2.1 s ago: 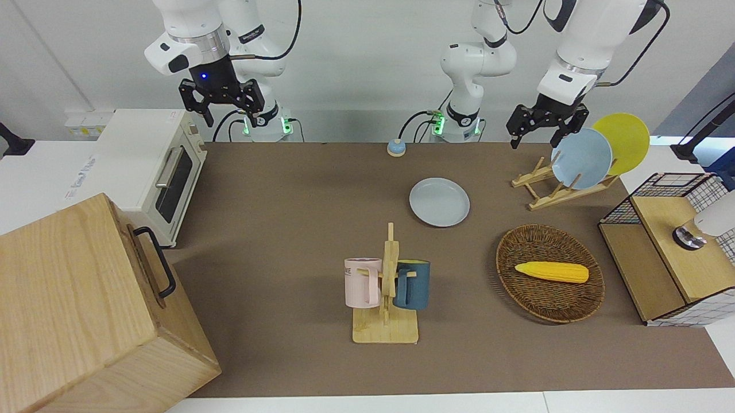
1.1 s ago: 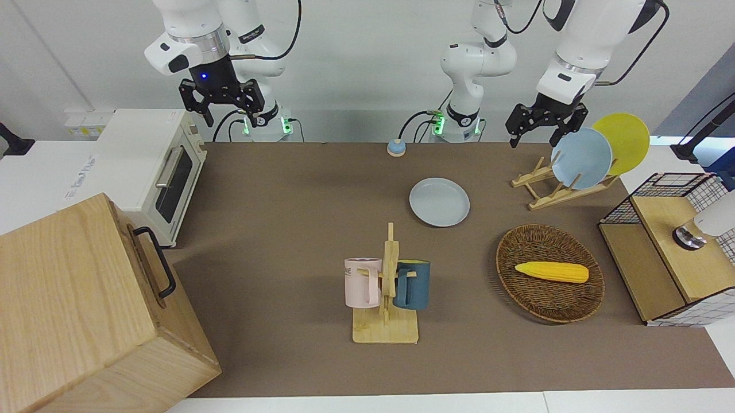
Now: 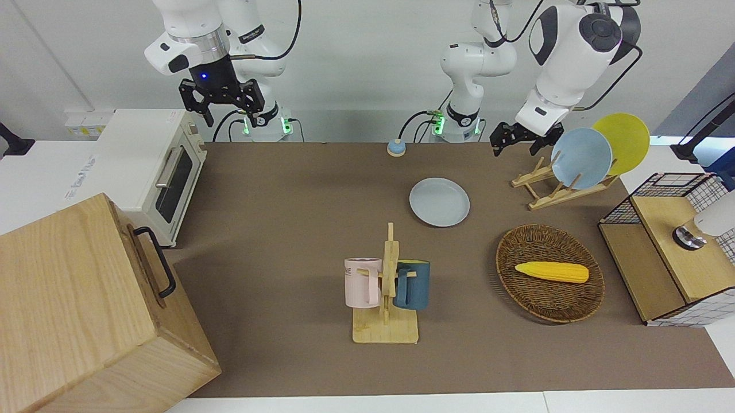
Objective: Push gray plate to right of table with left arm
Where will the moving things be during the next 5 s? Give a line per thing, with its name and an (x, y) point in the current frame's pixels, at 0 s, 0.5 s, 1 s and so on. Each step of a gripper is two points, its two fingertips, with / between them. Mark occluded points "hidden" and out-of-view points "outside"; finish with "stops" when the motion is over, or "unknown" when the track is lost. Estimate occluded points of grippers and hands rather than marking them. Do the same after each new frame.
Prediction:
gray plate: (439, 202) (439, 202) (439, 202) (439, 202) (439, 202) (439, 199) (430, 197) (418, 194) (405, 192) (383, 190) (366, 191)
right gripper: (496, 156)/(533, 155) (481, 174)/(514, 173) (465, 186)/(490, 182) (456, 190)/(477, 188) (456, 194)/(471, 192) (460, 193)/(466, 194) (453, 191)/(455, 193) (439, 188)/(442, 191) (426, 186)/(428, 188) (404, 182)/(406, 184) (386, 182)/(389, 184)

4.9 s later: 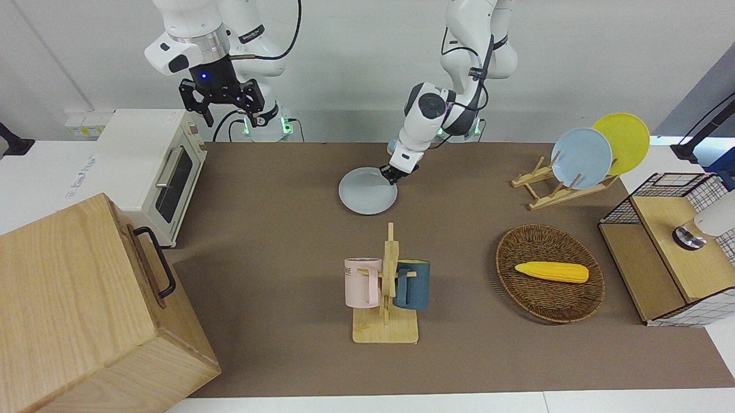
gray plate: (367, 190) (361, 192) (353, 194) (343, 195) (336, 196) (326, 196) stops
right gripper: (388, 181)/(390, 184) (382, 182)/(384, 185) (373, 184)/(376, 186) (365, 184)/(367, 187) (357, 186)/(359, 188) (348, 186)/(350, 188) (341, 190)/(350, 189) (338, 193)/(354, 189) (343, 195)/(365, 188) (377, 197)/(401, 189) (413, 194)/(440, 189)

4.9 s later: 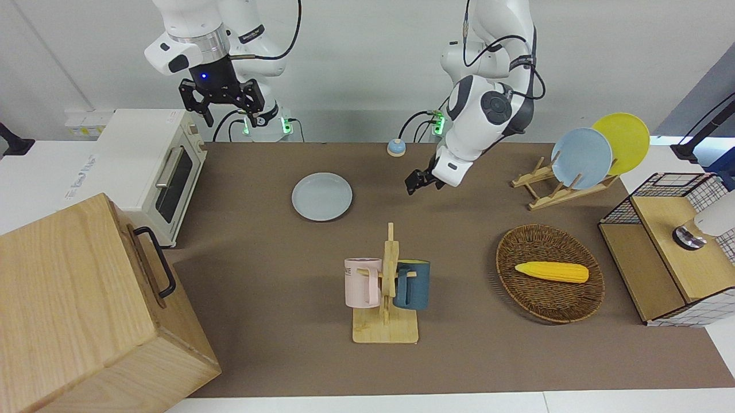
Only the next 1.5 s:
right gripper: (410, 195)/(436, 189) (433, 191)/(462, 186) (466, 177)/(499, 174) (498, 158)/(536, 158)

